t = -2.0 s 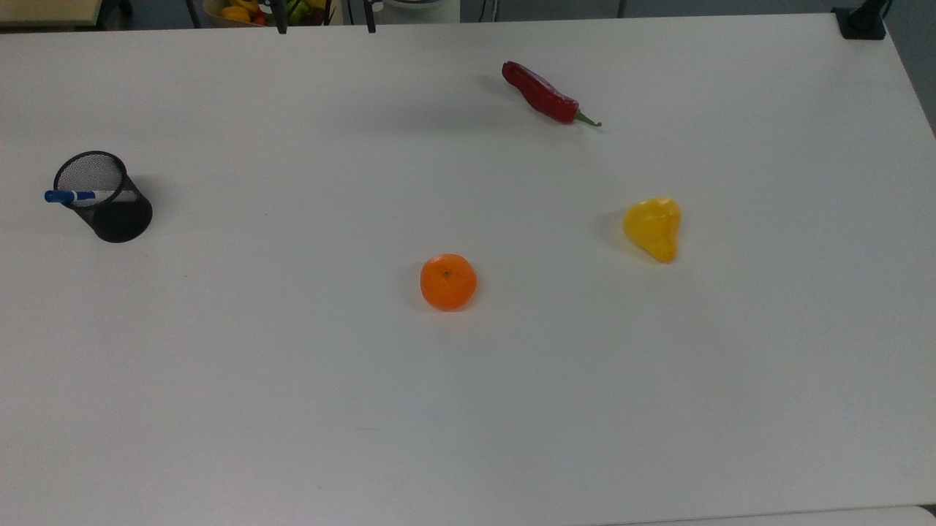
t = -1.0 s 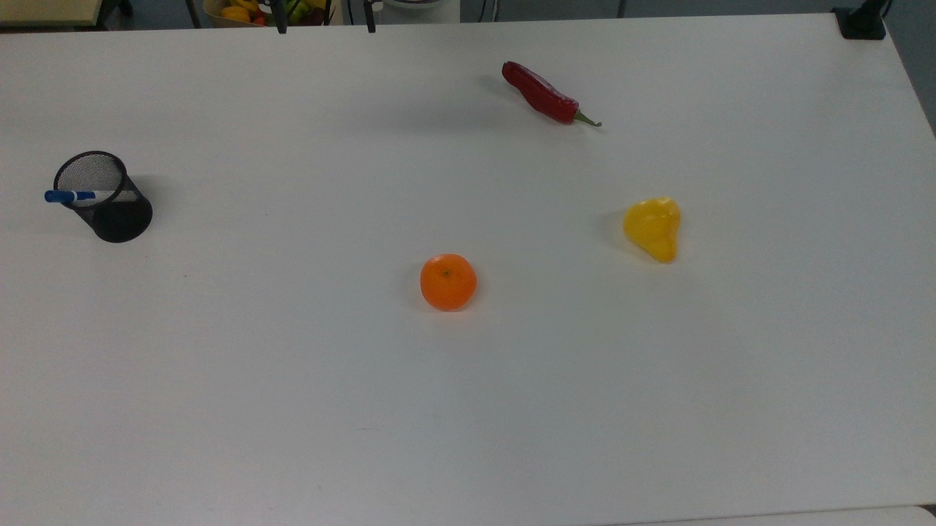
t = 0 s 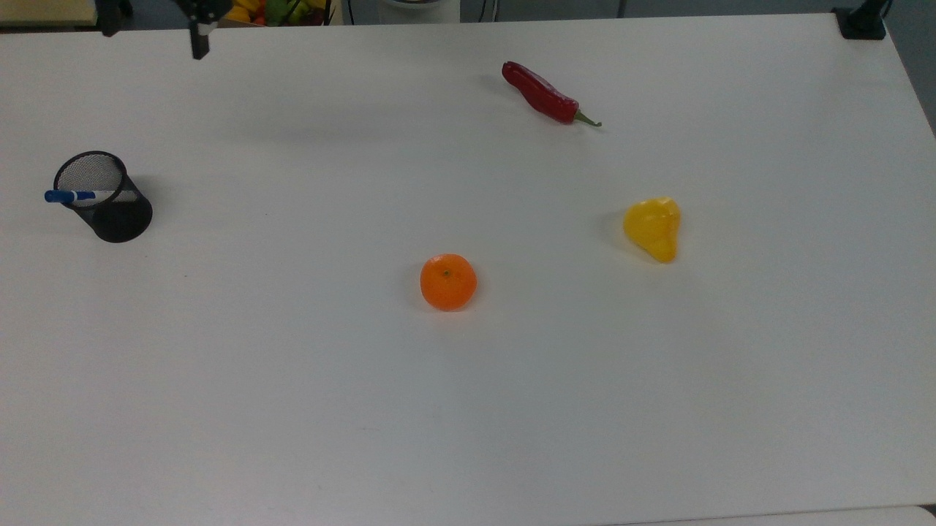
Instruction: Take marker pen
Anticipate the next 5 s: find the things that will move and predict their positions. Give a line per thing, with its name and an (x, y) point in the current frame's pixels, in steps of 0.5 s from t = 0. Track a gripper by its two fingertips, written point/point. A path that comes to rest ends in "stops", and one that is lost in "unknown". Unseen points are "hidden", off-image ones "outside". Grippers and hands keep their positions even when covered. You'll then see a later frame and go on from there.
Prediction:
blue and white marker pen: (92, 196) (92, 196) (92, 196) (92, 196) (92, 196) (92, 196) (92, 197) (69, 185) (21, 140) (51, 100) (174, 94)
gripper: (120, 36)/(202, 57) (38, 61)/(104, 93) (14, 102)/(62, 133) (19, 155)/(59, 183) (39, 185)/(78, 212) (45, 201)/(81, 225) (57, 213)/(67, 220) (42, 207)/(52, 214) outside outside (126, 106)/(140, 111)

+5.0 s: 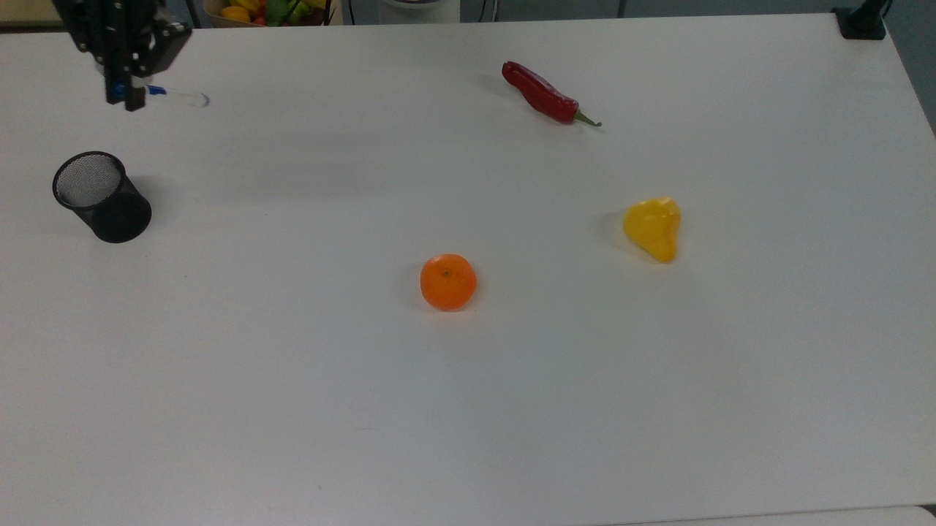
blue and white marker pen: (161, 94) (305, 98) (399, 118) (475, 143) (501, 170) (506, 185) (506, 194) stops
gripper: (109, 103)/(123, 108) (271, 122)/(284, 125) (396, 156)/(409, 157) (472, 185)/(484, 184) (505, 220)/(516, 219) (509, 232)/(520, 231) (500, 233)/(527, 231) (479, 227)/(542, 222) (443, 145)/(513, 143) (379, 23)/(455, 26) (343, 6)/(421, 5)

